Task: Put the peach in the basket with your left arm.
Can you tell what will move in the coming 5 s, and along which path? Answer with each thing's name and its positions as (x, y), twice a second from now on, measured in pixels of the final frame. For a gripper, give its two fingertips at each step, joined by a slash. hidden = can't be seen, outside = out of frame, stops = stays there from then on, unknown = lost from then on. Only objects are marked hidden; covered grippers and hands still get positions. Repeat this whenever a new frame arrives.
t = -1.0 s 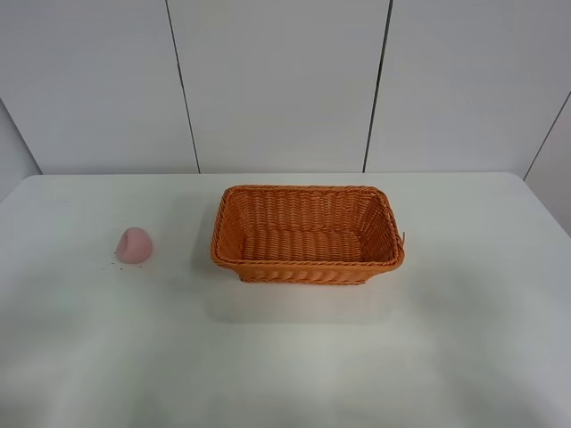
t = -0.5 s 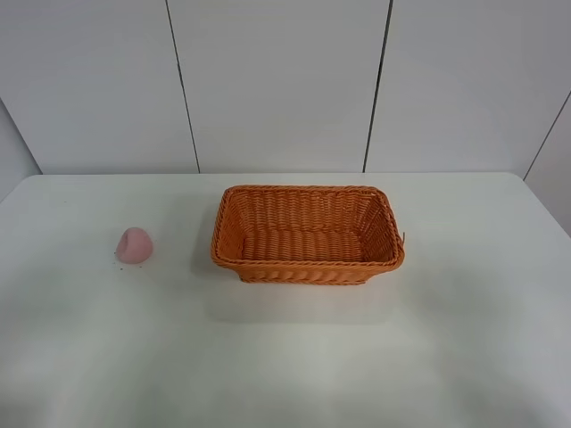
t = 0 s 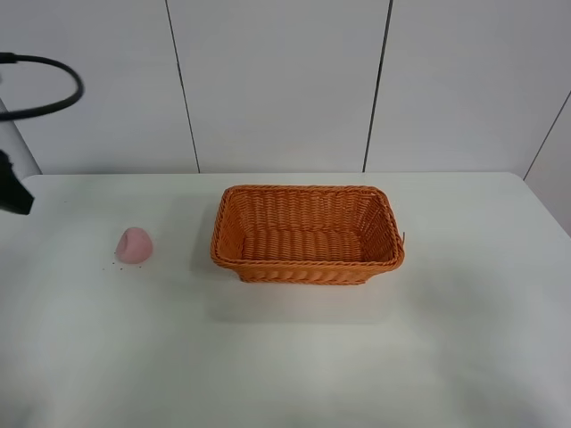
pink peach: (134, 245) (134, 245) (134, 245) (130, 242) (147, 231) (223, 212) (284, 206) (297, 240) (293, 234) stops
black gripper: outside (75, 209)/(125, 205) (102, 238)/(148, 233) (119, 244)/(141, 237) (155, 234)/(146, 225) (231, 215)/(222, 207) (287, 204)/(288, 200) (283, 218)/(322, 233) (233, 161)/(279, 173) (155, 158)/(203, 164) (92, 164)/(141, 165)

